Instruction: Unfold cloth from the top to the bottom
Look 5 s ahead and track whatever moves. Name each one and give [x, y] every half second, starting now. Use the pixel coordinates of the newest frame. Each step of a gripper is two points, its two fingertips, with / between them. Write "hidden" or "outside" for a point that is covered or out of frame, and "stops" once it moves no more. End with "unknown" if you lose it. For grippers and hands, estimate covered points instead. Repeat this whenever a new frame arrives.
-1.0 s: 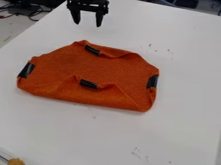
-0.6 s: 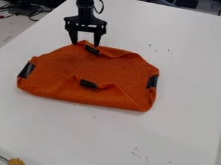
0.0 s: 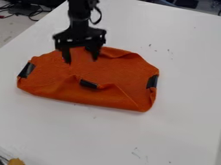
orange cloth with black tape: [92, 78] [92, 78] [92, 78] [92, 78] [92, 78] [92, 80] [92, 82] [90, 86] [88, 88] stops
black robot gripper: [69, 64]/[95, 61] [71, 77]/[96, 71] [73, 86]/[97, 79] [79, 86]/[91, 82] [83, 85]/[86, 84] [82, 89]/[86, 88] [76, 98]/[80, 97] [68, 122]/[72, 121] [62, 137]/[67, 135] [58, 140]/[67, 136] [46, 140]/[68, 127]

